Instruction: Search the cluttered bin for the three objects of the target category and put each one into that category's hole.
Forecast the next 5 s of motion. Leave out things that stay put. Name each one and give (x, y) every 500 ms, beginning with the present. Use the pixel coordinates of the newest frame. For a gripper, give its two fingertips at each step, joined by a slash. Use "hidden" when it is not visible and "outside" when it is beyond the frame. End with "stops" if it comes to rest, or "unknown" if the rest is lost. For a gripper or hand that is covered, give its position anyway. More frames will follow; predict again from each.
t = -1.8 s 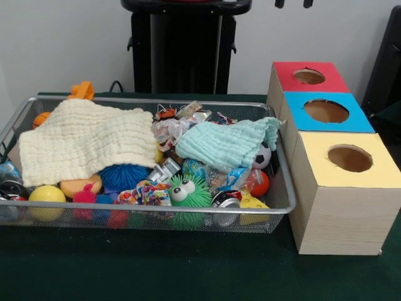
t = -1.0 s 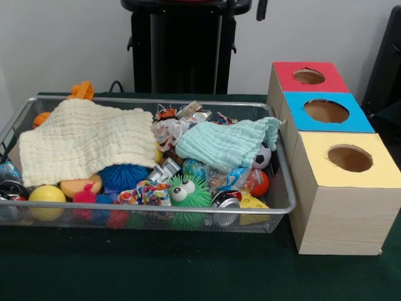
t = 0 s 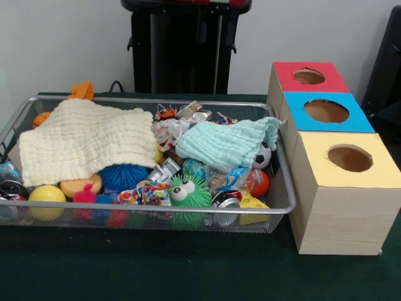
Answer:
gripper: (223, 42)/(202, 41) (225, 55)/(205, 55) (228, 70)/(209, 71) (232, 82)/(215, 84) (227, 85)/(210, 87) (216, 81)/(199, 83) (211, 76)/(194, 78) (204, 71)/(187, 73) (199, 71)/(182, 73) (197, 70)/(180, 72) (195, 68)/(178, 69)

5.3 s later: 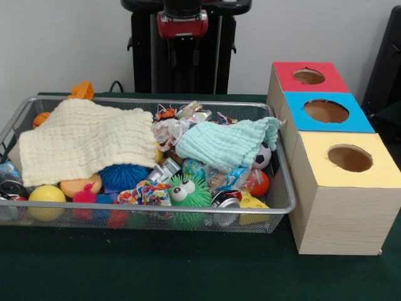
gripper: (192, 64)/(174, 65) (188, 58)/(170, 59) (185, 59)/(167, 60) (186, 61)/(168, 63) (187, 61)/(169, 64) (183, 62)/(164, 64) (180, 63)/(162, 65) (194, 69)/(177, 72) (199, 85)/(183, 88) (188, 91)/(171, 94) (175, 93)/(158, 95)

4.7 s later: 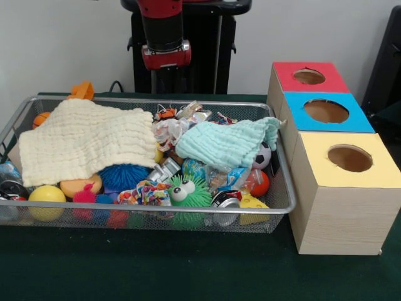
gripper: (181, 91)/(164, 94) (173, 95)/(155, 98) (173, 106)/(156, 109) (177, 107)/(161, 110) (179, 107)/(163, 110) (177, 107)/(161, 110) (177, 107)/(161, 110) (167, 94)/(149, 96) (159, 81)/(141, 82) (165, 80)/(146, 81) (174, 85)/(156, 87)

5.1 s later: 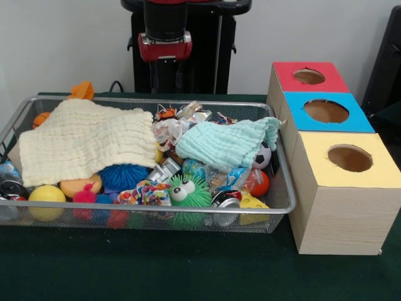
gripper: (174, 85)/(156, 87) (178, 91)/(159, 93) (176, 97)/(157, 99) (179, 101)/(160, 104) (179, 102)/(160, 103) (179, 101)/(160, 103) (180, 101)/(162, 102) (182, 99)/(163, 101) (178, 98)/(159, 100) (180, 98)/(160, 99) (178, 105)/(157, 106)

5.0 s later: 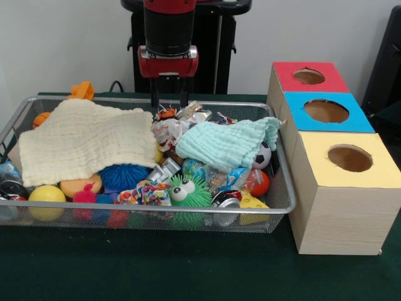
gripper: (178, 106)/(157, 107) (174, 116)/(153, 117) (178, 120)/(157, 121) (185, 125)/(164, 127) (179, 123)/(158, 125) (168, 112)/(146, 112) (174, 109)/(153, 110) (181, 111)/(160, 112) (184, 119)/(163, 120) (186, 118)/(166, 120) (177, 109)/(156, 110)

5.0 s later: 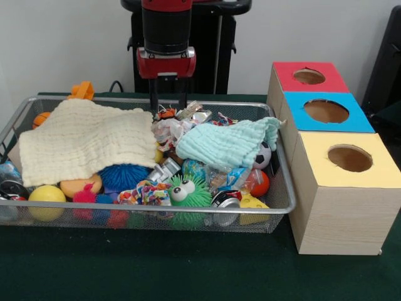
gripper: (177, 109)/(156, 110) (177, 107)/(156, 108) (187, 107)/(166, 108) (192, 112)/(172, 114) (189, 110)/(169, 112) (177, 104)/(156, 106) (180, 100)/(160, 102) (182, 100)/(162, 102) (180, 100)/(161, 102) (175, 100)/(155, 101) (174, 100)/(154, 101)

